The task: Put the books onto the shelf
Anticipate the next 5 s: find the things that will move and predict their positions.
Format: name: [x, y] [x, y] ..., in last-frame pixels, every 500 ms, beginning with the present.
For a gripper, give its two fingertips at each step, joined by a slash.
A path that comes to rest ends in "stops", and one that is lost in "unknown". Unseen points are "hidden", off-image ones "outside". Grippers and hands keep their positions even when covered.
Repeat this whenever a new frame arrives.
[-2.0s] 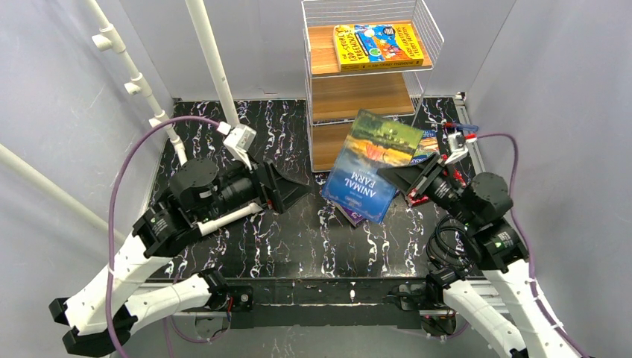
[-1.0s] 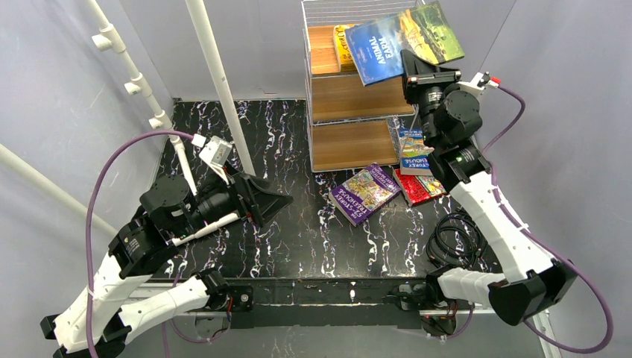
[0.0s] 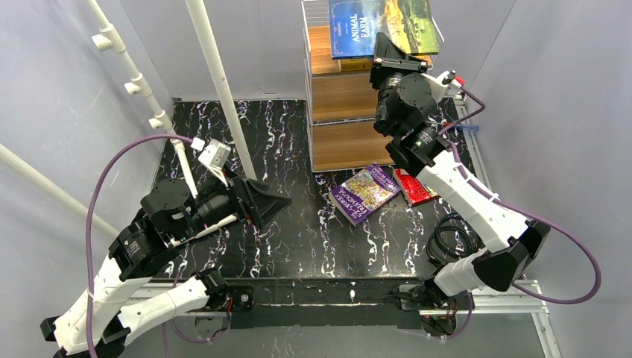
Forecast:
Animal Farm book: [383, 26] [380, 19] [387, 11] [389, 21] [385, 34] [381, 40] [381, 43] [380, 42] [380, 47] [382, 51] [382, 52]
robot's right gripper: [381, 36]/[381, 37] [379, 29]/[378, 30] [387, 16]/[387, 18] [389, 30]/[389, 31] [383, 42]/[383, 43] [385, 34]/[382, 49] [390, 31]/[386, 53] [385, 27]/[380, 55] [387, 28]/[380, 60] [387, 40]/[381, 71] [387, 55]/[385, 85]

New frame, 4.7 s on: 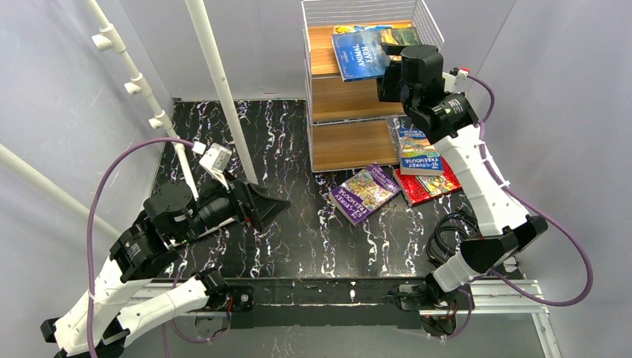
robot's right gripper: [385, 45]/[380, 75] [393, 55]/[392, 84] [390, 65]/[390, 77] [388, 70]/[388, 70] [388, 61]/[388, 61] [386, 59]/[386, 59] [392, 40]/[385, 69] [392, 67]/[401, 90] [382, 51]/[403, 54] [373, 69]/[392, 70] [372, 69]/[389, 69]

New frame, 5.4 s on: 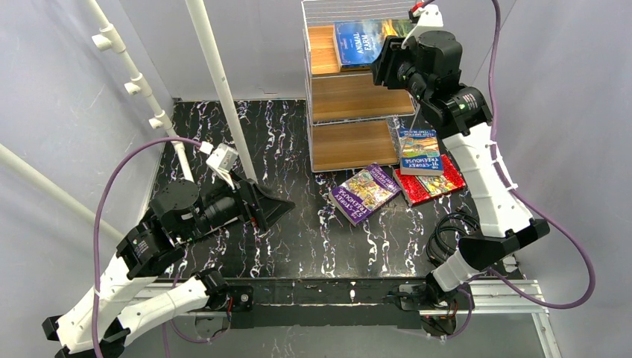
purple Treehouse book: [364, 194] [364, 194] [364, 194] [364, 194] [364, 194] [364, 194] [364, 194] [364, 194] [364, 194] [372, 203] [374, 207]
robot's left gripper: [273, 190]/[294, 202] [272, 191]/[294, 202] [272, 191]/[294, 202] [281, 194]/[303, 206] [322, 209]/[345, 219] [323, 205]/[347, 217] [339, 189]/[361, 201] [338, 186]/[359, 200] [339, 187]/[358, 203] [343, 216]/[359, 227] [343, 221]/[361, 226]
robot's right gripper: [372, 65]/[388, 65] [371, 64]/[387, 65] [371, 63]/[387, 63] [376, 100]/[406, 100] [379, 206]/[405, 210] [387, 210]/[413, 217] [385, 216]/[410, 224] [388, 217]/[413, 225] [388, 217]/[413, 225] [387, 220]/[411, 230] [375, 220]/[395, 230]

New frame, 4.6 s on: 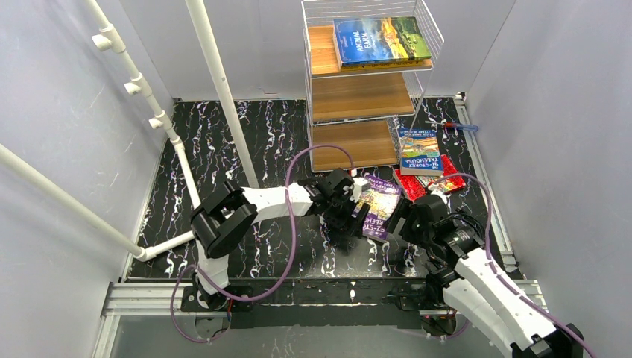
purple Treehouse book: [374, 207] [373, 208] [374, 208] [376, 208] [376, 208] [373, 207] [369, 207] [368, 207] [374, 191] [380, 162] [388, 130]
robot's left gripper: [343, 225]/[360, 235] [343, 218]/[361, 223] [347, 211]/[364, 214] [357, 213]/[364, 214] [358, 214]/[360, 214] [351, 215]/[352, 214] [349, 216]/[349, 215] [347, 217]/[348, 217] [333, 211]/[339, 211] [302, 214]/[313, 220] [295, 218]/[305, 226]
robot's right gripper: [384, 225]/[406, 235] [374, 219]/[394, 230] [377, 208]/[396, 220] [377, 207]/[396, 219] [378, 204]/[396, 217] [372, 218]/[383, 232] [375, 208]/[377, 219] [379, 205]/[379, 208] [385, 193]/[387, 196] [390, 162]/[391, 165] [403, 132]/[403, 136]

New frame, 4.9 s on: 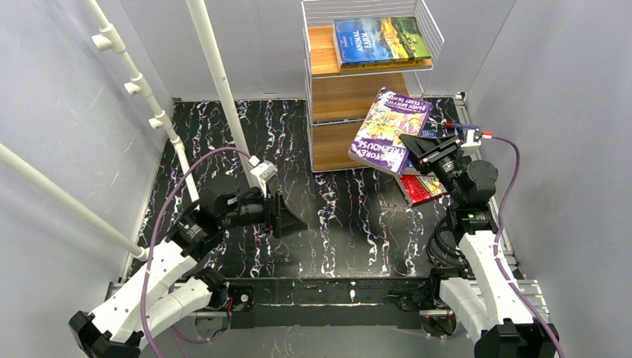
purple Treehouse book: [391, 131] [369, 129] [366, 114] [368, 105] [368, 103] [371, 97] [372, 100] [370, 103] stops
robot's left gripper: [296, 218]/[307, 225] [285, 216]/[296, 226] [278, 219]/[289, 229] [271, 222]/[282, 233] [268, 225]/[280, 235] [264, 228]/[276, 239] [264, 228]/[276, 239] [263, 228]/[276, 239] [263, 228]/[276, 239] [264, 229]/[277, 239] [268, 226]/[280, 236]
robot's right gripper: [402, 134]/[402, 138] [375, 131]/[375, 135] [368, 123]/[368, 128] [368, 106]/[368, 112] [368, 108]/[367, 113] [372, 100]/[371, 109] [375, 87]/[368, 113] [374, 89]/[367, 115] [371, 106]/[368, 133] [374, 108]/[376, 136] [379, 115]/[384, 137]

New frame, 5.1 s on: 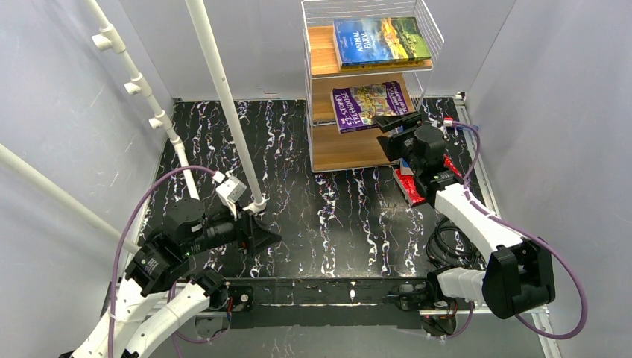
robot's right gripper: [375, 117]/[379, 136] [375, 120]/[377, 132] [374, 118]/[374, 124] [382, 118]/[381, 123] [380, 110]/[379, 115] [381, 99]/[378, 116] [387, 99]/[384, 121] [416, 114]/[425, 131] [402, 120]/[406, 124] [402, 119]/[404, 120] [405, 109]/[407, 111]

